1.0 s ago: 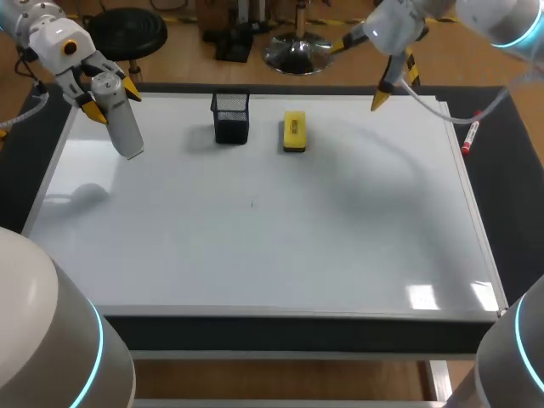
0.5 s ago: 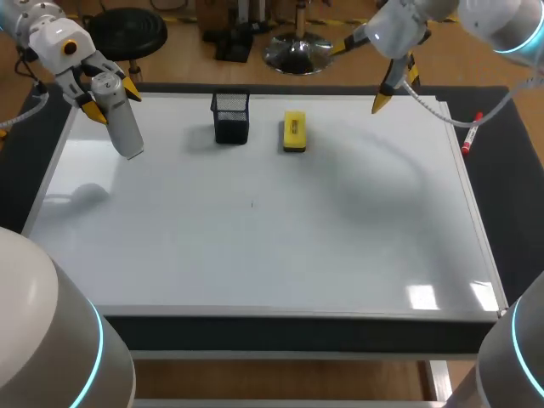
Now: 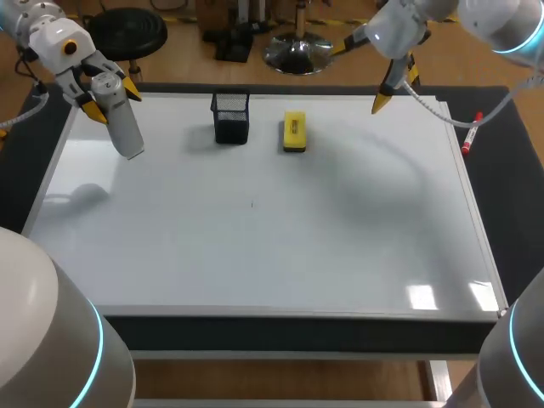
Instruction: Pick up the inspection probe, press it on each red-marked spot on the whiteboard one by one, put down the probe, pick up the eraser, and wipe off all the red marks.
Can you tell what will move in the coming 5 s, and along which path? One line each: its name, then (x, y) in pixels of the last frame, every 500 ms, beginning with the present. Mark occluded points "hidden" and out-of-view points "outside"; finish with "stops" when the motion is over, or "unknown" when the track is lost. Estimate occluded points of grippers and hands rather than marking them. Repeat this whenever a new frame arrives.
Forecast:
grey cylindrical inspection probe: (118, 116) (115, 101) (127, 79) (140, 55) (161, 46) (186, 42) (205, 38) (204, 40) (210, 45) (219, 49) (224, 57)
robot's left gripper: (123, 104) (120, 88) (141, 62) (151, 37) (166, 23) (196, 15) (214, 25) (214, 24) (217, 30) (228, 30) (231, 36)

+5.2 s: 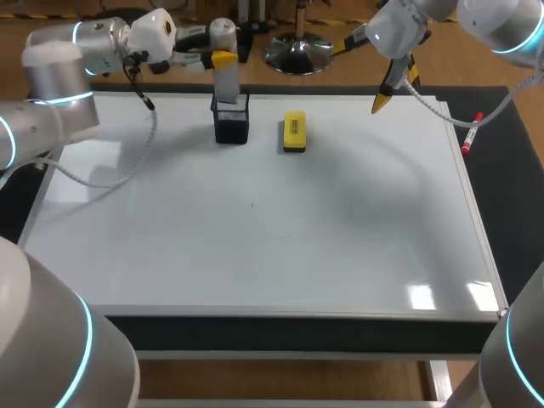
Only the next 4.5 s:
grey cylindrical inspection probe: (225, 61) (227, 63) (230, 70) (233, 77) (230, 87) (227, 90) (228, 89) (229, 91) (230, 94) (231, 95)
robot's left gripper: (233, 41) (234, 42) (241, 49) (240, 56) (237, 67) (232, 69) (236, 69) stops

